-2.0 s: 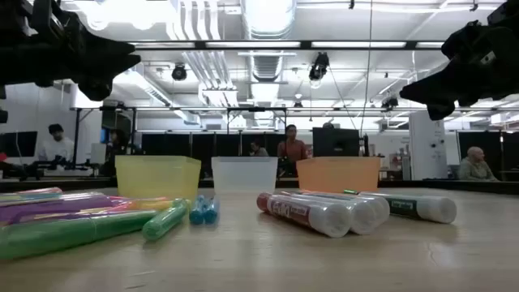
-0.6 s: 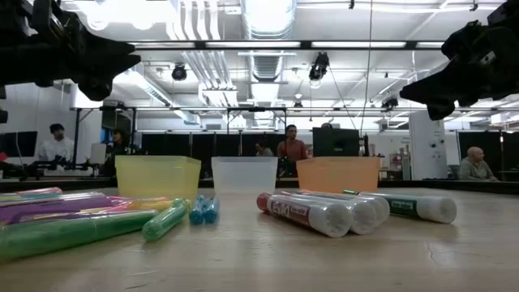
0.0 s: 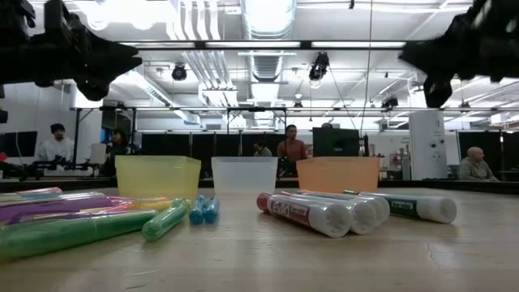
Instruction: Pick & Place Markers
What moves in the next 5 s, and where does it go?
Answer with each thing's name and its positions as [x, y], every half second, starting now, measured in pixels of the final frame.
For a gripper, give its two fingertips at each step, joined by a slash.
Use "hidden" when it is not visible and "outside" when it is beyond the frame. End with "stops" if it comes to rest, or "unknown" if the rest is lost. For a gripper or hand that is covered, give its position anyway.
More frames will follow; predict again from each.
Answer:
green Expo marker: [402, 206] [402, 206] [402, 206] [402, 206] [402, 206] [402, 206] [402, 206] [393, 175] [367, 133] [353, 145] [339, 156]
robot's left gripper: [139, 65]/[137, 57] [135, 44]/[132, 32] outside outside outside outside outside outside outside outside outside
robot's right gripper: [399, 49]/[397, 55] [396, 40]/[395, 46] [362, 34]/[364, 42] [349, 71]/[352, 76] [375, 162]/[399, 166] [378, 192]/[401, 191] [378, 216]/[398, 215] [376, 198]/[382, 199] [334, 107]/[341, 109] [335, 124]/[340, 124] [329, 161]/[333, 162]

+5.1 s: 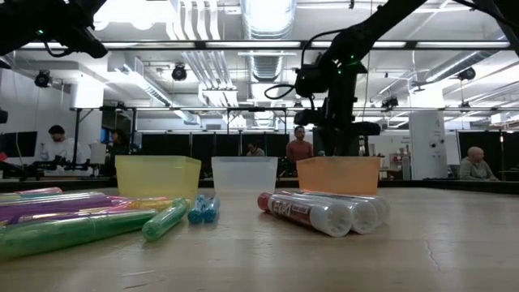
orange Expo marker: [345, 206] [345, 206] [345, 206] [345, 206] [345, 206] [347, 206] [352, 205] [357, 204] [350, 176] [337, 130] [324, 109]
black Expo marker: [337, 208] [337, 208] [337, 208] [337, 208] [337, 208] [332, 209] [321, 210] [310, 211] [305, 211] stops
pink Expo marker: [326, 212] [326, 212] [326, 212] [326, 212] [326, 212] [319, 212] [303, 213] [286, 214] [280, 215] stops
red Expo marker: [304, 213] [304, 213] [304, 213] [304, 213] [304, 213] [296, 214] [277, 215] [258, 217] [251, 217] stops
robot's right gripper: [329, 163]/[334, 164] [317, 150]/[333, 154] [303, 111]/[322, 120] [276, 89]/[299, 105] [280, 76]/[306, 94] [296, 120]/[326, 135] [336, 196]/[369, 203] [343, 214]/[366, 217] [347, 211]/[354, 212] [327, 136]/[335, 139] [313, 111]/[319, 113]

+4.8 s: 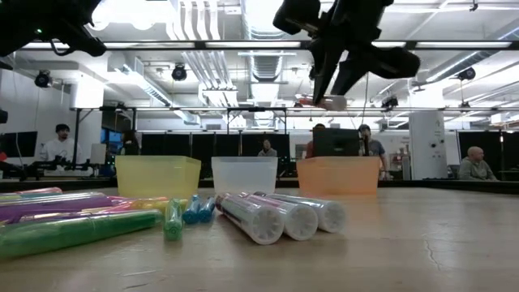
orange Expo marker: [322, 102] [327, 120] [331, 144] hidden hidden hidden hidden hidden hidden hidden hidden
robot's right gripper: [318, 106]/[324, 109] [319, 123]/[323, 124] [329, 149]/[333, 150] [329, 158]/[337, 158] [316, 144]/[331, 148] [253, 80]/[267, 94] [217, 7]/[231, 30] [258, 24]/[277, 46] [239, 51]/[267, 79] [278, 128]/[310, 142] [284, 166]/[311, 173]

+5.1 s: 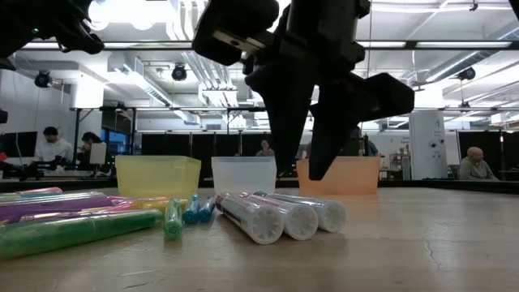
black Expo marker: [302, 211] [314, 209] [314, 209] [323, 111] [328, 88] [331, 118] [334, 140] hidden hidden hidden hidden
robot's right gripper: [286, 171]/[313, 178] [295, 213]/[323, 218] [304, 215]/[313, 217] [314, 108]/[322, 110] [324, 89]/[328, 90] [331, 124]/[335, 124] [336, 155]/[340, 156] [329, 154]/[343, 155] [296, 123]/[313, 129] [257, 86]/[281, 101] [244, 136]/[280, 150]

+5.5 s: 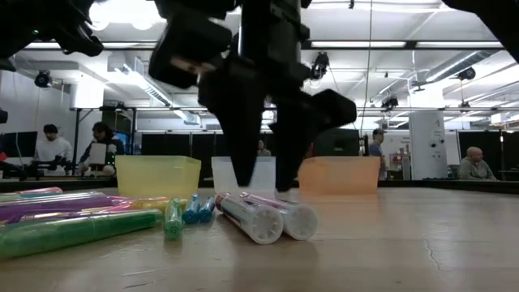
pink Expo marker: [279, 215] [281, 214] [292, 198] [301, 163] [306, 115] [319, 113] hidden hidden hidden hidden hidden
red Expo marker: [251, 217] [237, 221] [225, 224] [240, 224] [228, 224] [225, 224] [229, 224] [233, 224] stops
robot's right gripper: [248, 183]/[282, 189] [260, 206]/[288, 208] [266, 220]/[281, 221] [277, 176]/[284, 177] [292, 113]/[297, 113] [309, 113]/[313, 113] [328, 148]/[332, 147] [334, 159]/[340, 158] [314, 138]/[325, 139] [285, 96]/[295, 100] [249, 53]/[260, 61]

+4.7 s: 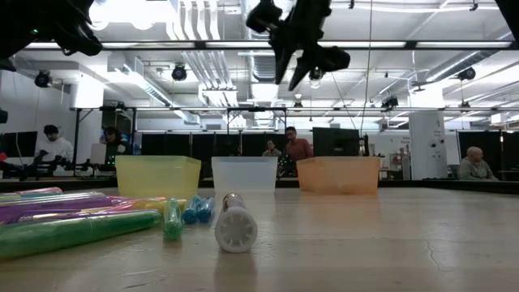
red Expo marker: [235, 224] [235, 224] [235, 224] [235, 224] [235, 224] [235, 224] [284, 216] [325, 146] [331, 122] [335, 141] [335, 151]
robot's right gripper: [278, 85]/[288, 90] [230, 29]/[240, 39] [183, 15]/[221, 49] [183, 86]/[233, 118] [201, 179]/[253, 199] [221, 226]/[261, 236] [263, 224]/[274, 226] [314, 143]/[320, 143] [327, 123]/[331, 122] [330, 143]/[334, 142] [331, 156]/[339, 156]

